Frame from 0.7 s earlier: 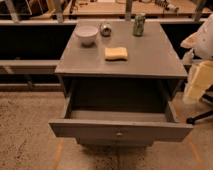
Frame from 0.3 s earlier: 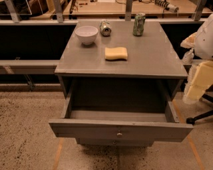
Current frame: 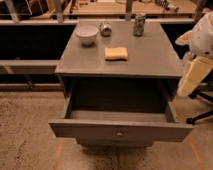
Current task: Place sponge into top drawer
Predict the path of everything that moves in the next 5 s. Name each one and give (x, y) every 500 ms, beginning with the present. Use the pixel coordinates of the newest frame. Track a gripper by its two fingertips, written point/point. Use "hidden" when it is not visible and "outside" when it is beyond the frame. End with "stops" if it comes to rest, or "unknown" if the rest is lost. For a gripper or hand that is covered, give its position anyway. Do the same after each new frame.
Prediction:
yellow sponge: (116, 54) (116, 54) (116, 54) (116, 54) (116, 54) (116, 54) (116, 54) (116, 54) (115, 54) (117, 55) (125, 56)
robot gripper: (181, 94)/(176, 42) (169, 83)/(167, 40) (161, 78)/(161, 39) (153, 75)/(156, 39) (142, 70)/(149, 39) (131, 64)/(140, 40) (123, 62)/(131, 41) (118, 62)/(124, 42) (115, 61)/(119, 45) (116, 60)/(119, 48) (125, 61)/(127, 49)

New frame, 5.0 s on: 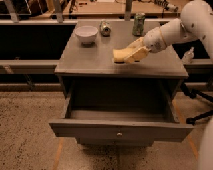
yellow sponge: (125, 56) (127, 67) (128, 72) (130, 76) (133, 85) (136, 96) (137, 105) (136, 109) (133, 109) (133, 110) (133, 112)
robot gripper: (125, 61)/(127, 49) (127, 72)/(129, 60) (128, 78)/(129, 65) (129, 83)/(131, 70) (132, 91)/(135, 79) (134, 102)/(138, 90) (135, 110)/(139, 99) (134, 114)/(138, 104) (131, 114)/(136, 104) (130, 114)/(138, 102) (128, 114)/(141, 95)

